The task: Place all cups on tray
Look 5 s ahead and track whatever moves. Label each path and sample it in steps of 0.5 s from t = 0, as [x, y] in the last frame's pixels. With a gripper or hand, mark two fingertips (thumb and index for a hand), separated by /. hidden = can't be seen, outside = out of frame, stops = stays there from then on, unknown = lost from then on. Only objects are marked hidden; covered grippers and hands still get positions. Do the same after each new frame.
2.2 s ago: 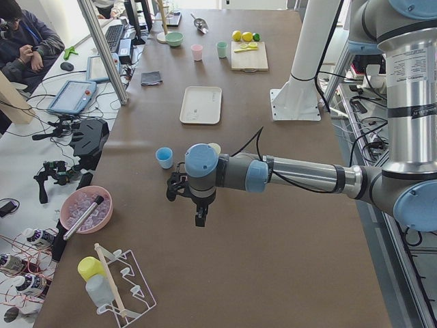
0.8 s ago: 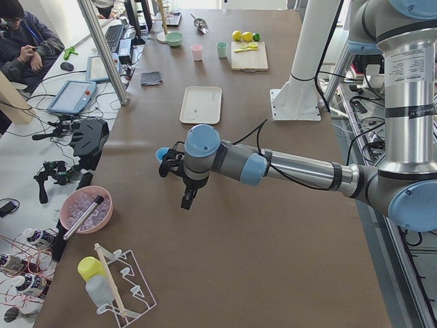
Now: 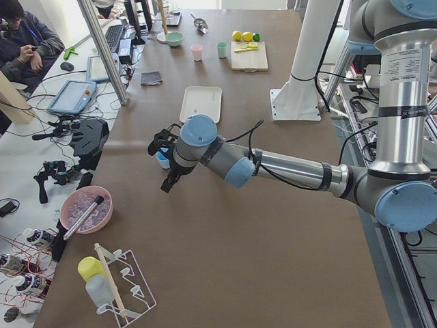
blue cup: [165, 158] [165, 158] [165, 158] [165, 158] [165, 158] [165, 158] [173, 143] [182, 127] [191, 111] stops
robot's left gripper: [164, 186]/[179, 167] [163, 182]/[175, 163] [152, 176]/[162, 158] [153, 170]/[161, 155] [155, 172]/[163, 159] [162, 165]/[163, 164] [164, 143]/[164, 142] [188, 116]/[188, 116] [191, 113]/[191, 113] [189, 116]/[190, 113] [178, 121]/[183, 108]
robot's right gripper: outside outside [207, 8]/[208, 3] [207, 11]/[208, 6] [207, 12]/[208, 7] [207, 12]/[208, 7] [208, 12]/[208, 7] [208, 14]/[209, 8] [208, 15]/[209, 9] [209, 16]/[209, 10] [211, 19]/[212, 15]

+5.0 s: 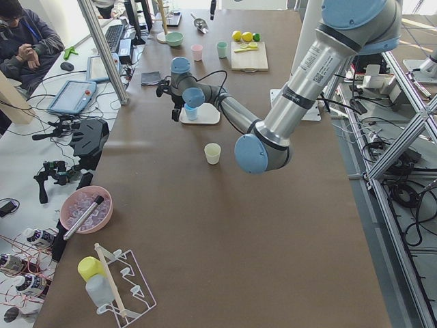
green cup: [222, 50] [222, 50] [222, 50] [220, 52] [217, 56] [213, 61] [211, 68] [211, 80] [210, 90] stops
hand on the left: [30, 45]/[32, 49] [25, 45]/[27, 49] [19, 44]/[22, 47] [18, 43]/[21, 47] [22, 44]/[24, 48] [26, 45]/[28, 49] stops
hand on the right: [29, 59]/[31, 68] [23, 58]/[27, 68] [17, 56]/[22, 67] [16, 55]/[21, 67] [20, 56]/[24, 67] [24, 57]/[28, 67] stops
robot's left gripper: [177, 122]/[182, 109] [160, 150]/[171, 136] [160, 159]/[172, 144] [160, 159]/[172, 144] [160, 158]/[172, 144] [160, 158]/[171, 144] [160, 158]/[171, 143] [160, 157]/[171, 142] [161, 157]/[172, 142] [174, 157]/[182, 142] [201, 162]/[206, 145]
robot's right gripper: [211, 20]/[212, 15] [223, 31]/[223, 25] [221, 41]/[221, 34] [221, 47]/[221, 41] [221, 47]/[221, 46] [215, 51]/[215, 51] [212, 67]/[212, 67] [211, 82]/[211, 82] [209, 84]/[213, 80] [202, 63]/[208, 56] [198, 39]/[201, 32]

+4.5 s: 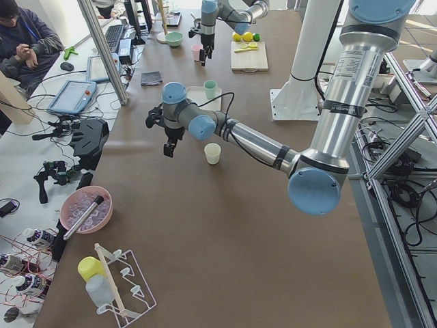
pale yellow cup: [212, 153] [212, 153] [212, 153] [213, 152] [213, 151] [213, 131] [213, 108] [212, 107] [212, 109] hidden hidden
robot's left gripper: [173, 157]/[181, 141] [200, 162]/[205, 145] [208, 167]/[212, 151] [209, 170]/[213, 156] [211, 161]/[212, 157] [208, 136]/[208, 135] [211, 112]/[211, 112] [211, 112]/[211, 112] [208, 113]/[209, 108] [194, 122]/[201, 109] [186, 148]/[197, 135]
robot's right gripper: [202, 64]/[208, 57] [198, 40]/[202, 34] [200, 29]/[201, 22] [201, 27]/[203, 21] [202, 27]/[203, 20] [202, 24]/[202, 18] [201, 23]/[202, 17] [201, 23]/[201, 17] [200, 23]/[200, 17] [198, 27]/[198, 21] [197, 38]/[197, 31]

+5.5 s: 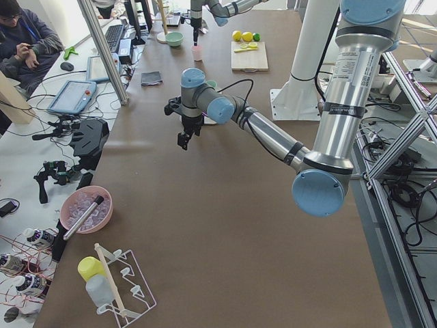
pink cup: [197, 53] [195, 53] [193, 54] [192, 54] hidden hidden hidden [196, 86] stops
robot's left gripper: [185, 149]/[197, 137] [185, 149]/[197, 137] [185, 150]/[196, 138] [185, 152]/[196, 139] [184, 152]/[196, 139] [184, 150]/[195, 137] [183, 152]/[194, 139] [178, 166]/[188, 150] [180, 198]/[193, 178] [203, 228]/[212, 204] [210, 244]/[215, 219]
robot's right gripper: [195, 46]/[196, 39] [198, 51]/[198, 46] [196, 51]/[196, 51] [191, 60]/[191, 60] [195, 75]/[195, 75] [197, 81]/[197, 81] [187, 75]/[192, 69] [185, 44]/[189, 36] [199, 17]/[200, 10] [218, 10]/[218, 3] [222, 6]/outside

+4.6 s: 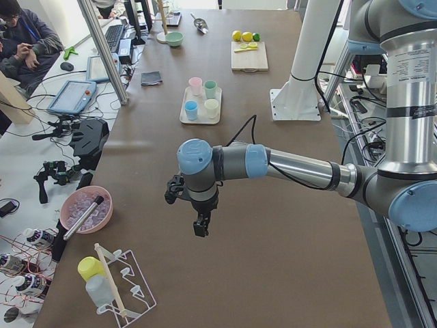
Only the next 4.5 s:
robot's left gripper: [205, 233]/[214, 209] [210, 244]/[215, 219] [208, 238]/[213, 213] [207, 233]/[213, 209] stops

